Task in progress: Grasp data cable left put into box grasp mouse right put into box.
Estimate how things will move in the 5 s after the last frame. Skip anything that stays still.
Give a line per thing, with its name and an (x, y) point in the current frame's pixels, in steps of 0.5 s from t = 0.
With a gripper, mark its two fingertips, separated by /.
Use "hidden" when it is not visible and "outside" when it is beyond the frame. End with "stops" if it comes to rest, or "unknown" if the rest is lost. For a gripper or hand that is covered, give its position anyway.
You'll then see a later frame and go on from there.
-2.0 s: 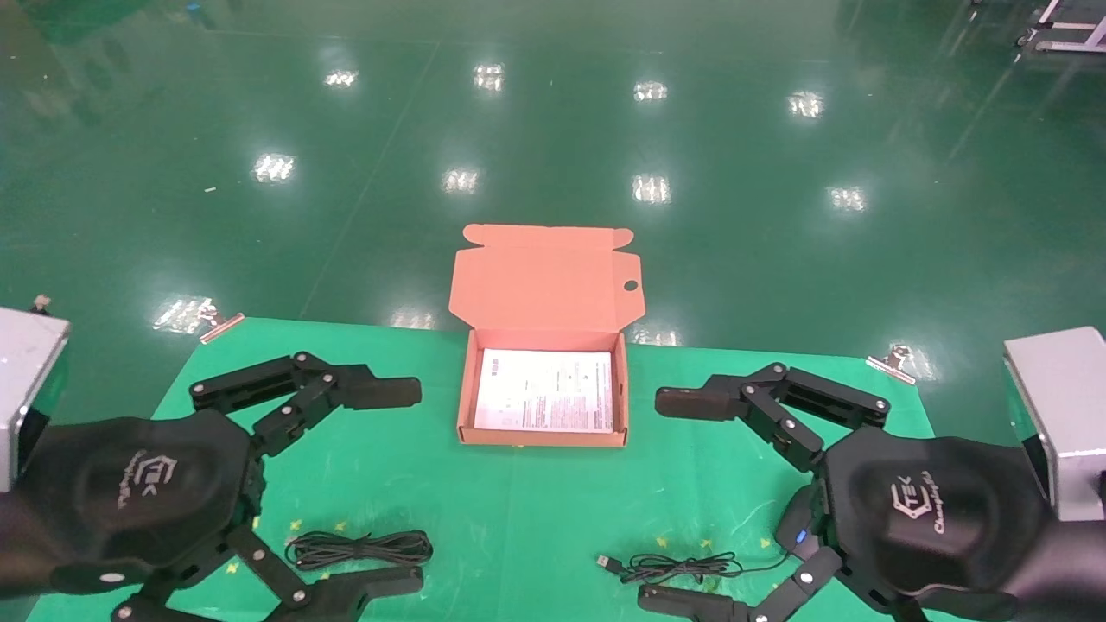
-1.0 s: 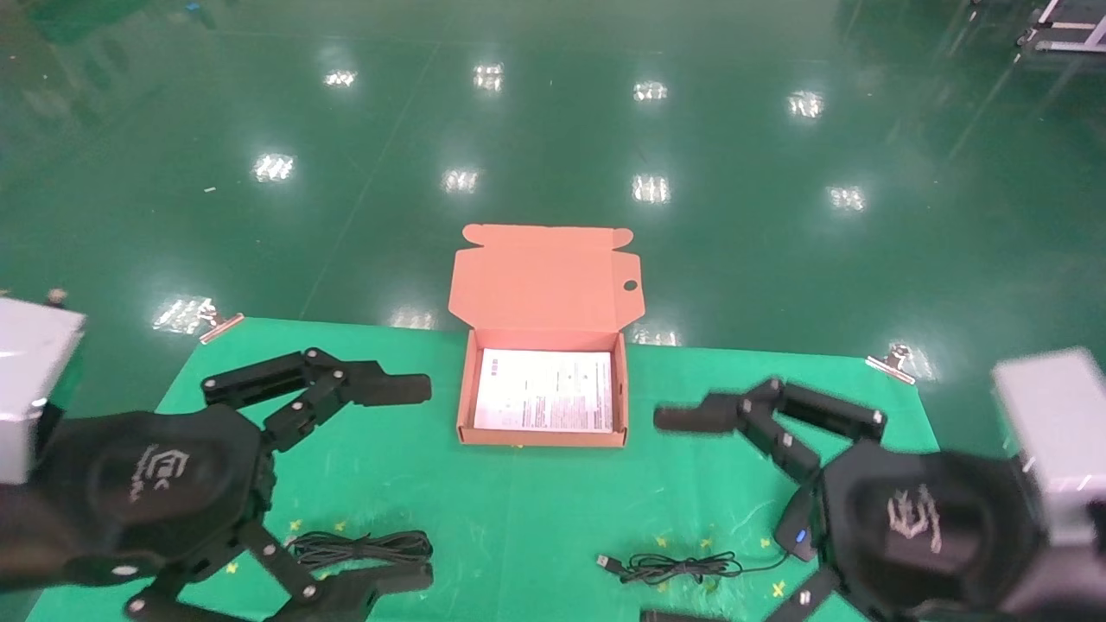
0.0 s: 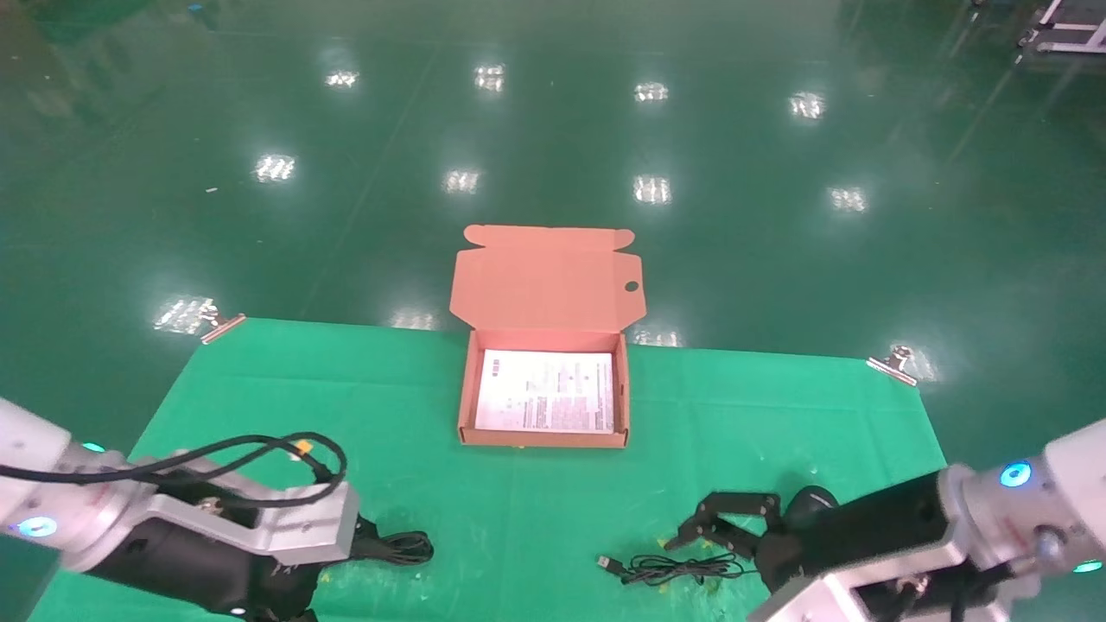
coiled black data cable: (359, 549) (359, 549) (359, 549) (359, 549) (359, 549) (359, 549) (351, 531) (338, 500) (325, 470) (361, 318) (381, 222)
black wired mouse: (805, 522) (805, 522) (805, 522) (805, 522) (805, 522) (805, 522) (808, 513) (812, 498) (816, 483) (693, 304) (604, 225)
robot's left gripper: outside/(390, 568) outside/(359, 559) (350, 620)/(356, 547) (358, 603)/(361, 534) (353, 591)/(353, 525) (355, 585)/(354, 525) (358, 576)/(357, 537) (359, 565)/(359, 550) (337, 510)/(338, 501) (351, 330)/(350, 322) (375, 228)/(374, 220)
robot's right gripper: outside/(689, 553) outside/(711, 547) (749, 620)/(711, 546) (735, 618)/(703, 546) (729, 612)/(701, 543) (726, 607)/(701, 544) (720, 598)/(703, 555) (712, 584)/(707, 570) (728, 499)/(727, 494) (688, 258)/(688, 253) (576, 134)/(577, 129)

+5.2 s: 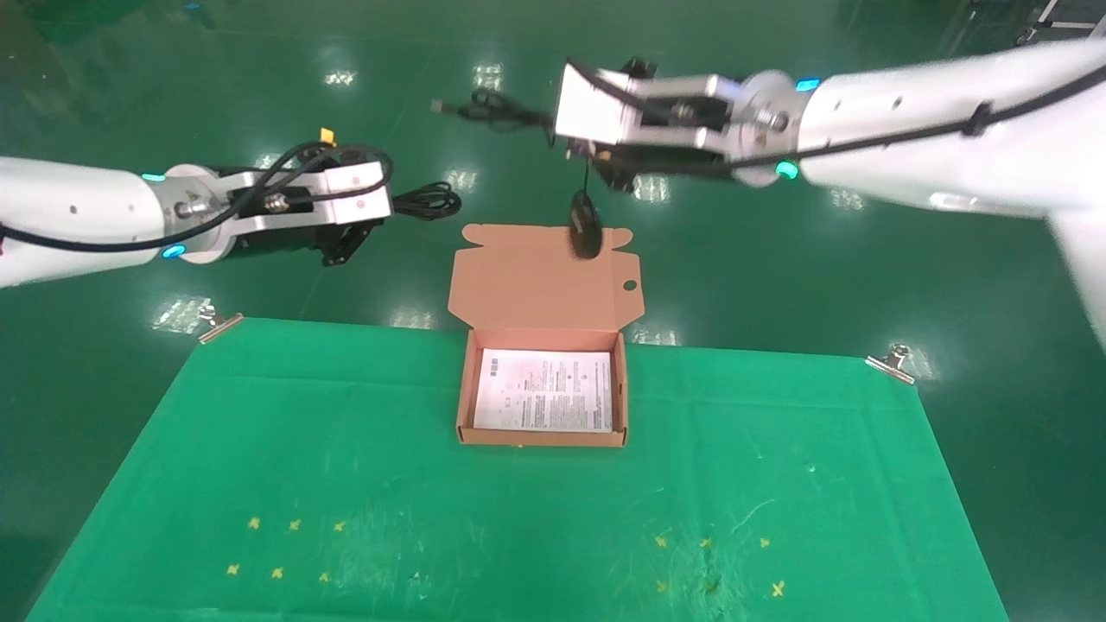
coiled black data cable: (382, 204) (355, 222) (329, 240) (308, 254) (308, 254) (321, 264) (397, 311) (482, 349) (506, 364) (530, 380) (544, 389)
black wired mouse: (584, 225) (553, 281) (521, 337) (500, 387) (517, 406) (519, 408) (530, 415) stops
robot's left gripper: (364, 229)/(363, 221) (308, 263)/(306, 255) (298, 269)/(296, 261) (298, 269)/(296, 261) (298, 269)/(296, 261) (309, 275)/(307, 267) (389, 320)/(388, 312) (480, 355)/(480, 348) (530, 370)/(530, 363) (538, 373)/(537, 364) (525, 336)/(523, 311)
robot's right gripper: (564, 145)/(564, 140) (532, 227)/(533, 222) (485, 300)/(485, 295) (491, 337)/(491, 333) (538, 365)/(539, 361) (545, 365)/(547, 359) (586, 336)/(594, 313) (660, 327)/(676, 278) (699, 330)/(719, 267) (704, 331)/(724, 266) (717, 301)/(738, 233)

